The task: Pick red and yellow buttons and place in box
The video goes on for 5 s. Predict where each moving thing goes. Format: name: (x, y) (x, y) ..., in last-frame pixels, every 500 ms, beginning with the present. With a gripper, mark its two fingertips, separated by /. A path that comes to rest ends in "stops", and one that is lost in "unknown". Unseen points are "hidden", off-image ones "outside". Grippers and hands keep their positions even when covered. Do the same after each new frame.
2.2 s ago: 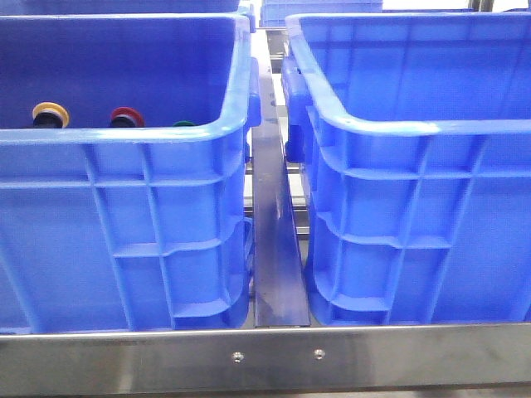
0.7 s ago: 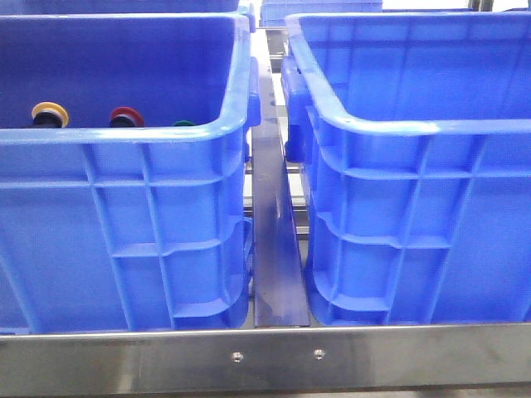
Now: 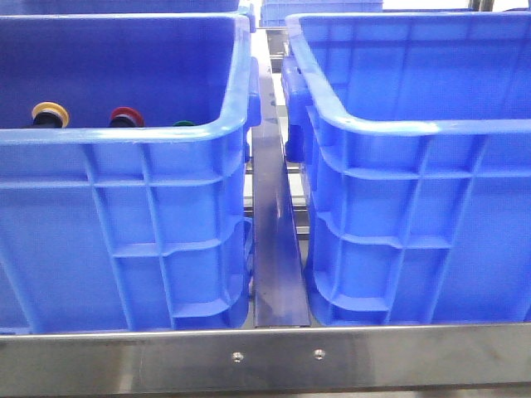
red push button: (124, 124) (124, 124) (124, 124) (124, 124) hidden hidden hidden (105, 16) hidden hidden hidden
left gripper: outside outside (74, 82)/(136, 86) (79, 105)/(141, 110) (78, 136)/(136, 139) (81, 152)/(125, 153) (87, 103)/(121, 103) (90, 33)/(122, 32) outside outside outside

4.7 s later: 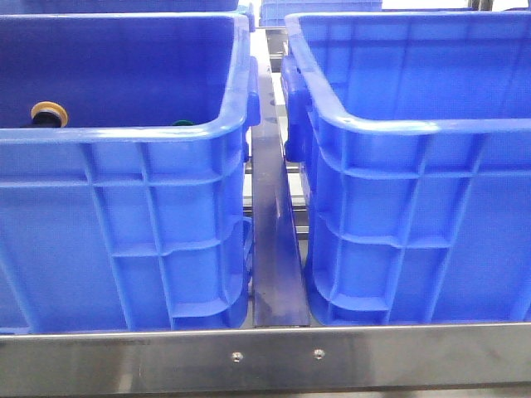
red push button: hidden hidden hidden hidden hidden hidden hidden hidden hidden (509, 29) (495, 69)
right gripper: outside outside outside outside outside outside outside outside outside (504, 17)/(529, 21) (486, 58)/(512, 62)

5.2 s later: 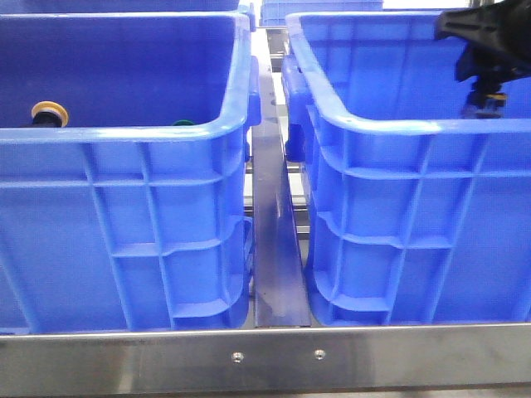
red push button: (486, 96) hidden hidden hidden hidden (446, 119) stops
right gripper: (474, 86)/(500, 90) (426, 121)/(453, 124) (423, 129)/(451, 133) (420, 138)/(455, 142) (422, 84)/(474, 91) (425, 30)/(493, 39) outside outside outside outside outside

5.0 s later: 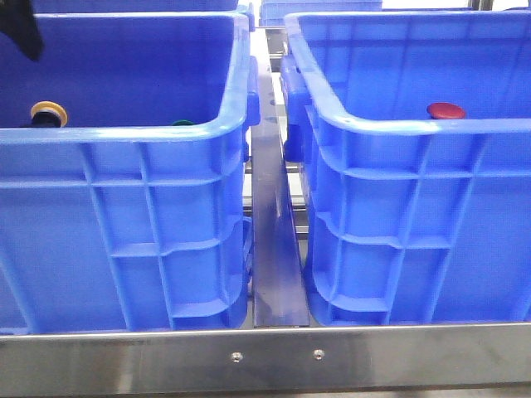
yellow push button: (48, 120) (56, 122) (63, 124) (66, 88) (65, 23) hidden hidden hidden hidden hidden hidden
left gripper: (0, 58)/(37, 60) (13, 98)/(49, 98) (26, 138)/(62, 136) (35, 113)/(69, 111) (40, 41)/(72, 38) outside outside outside outside outside outside

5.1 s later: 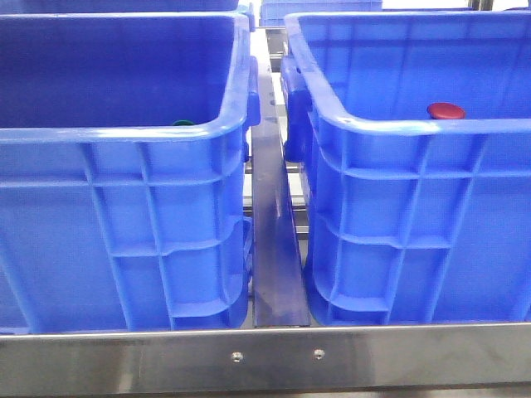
yellow push button: hidden hidden hidden hidden hidden (521, 101) hidden hidden hidden (525, 114) (525, 114)
right gripper: outside outside outside outside outside (511, 98)/(529, 102) (510, 123)/(529, 126) (505, 131)/(529, 134) (502, 117)/(529, 123) (501, 94)/(529, 101) outside

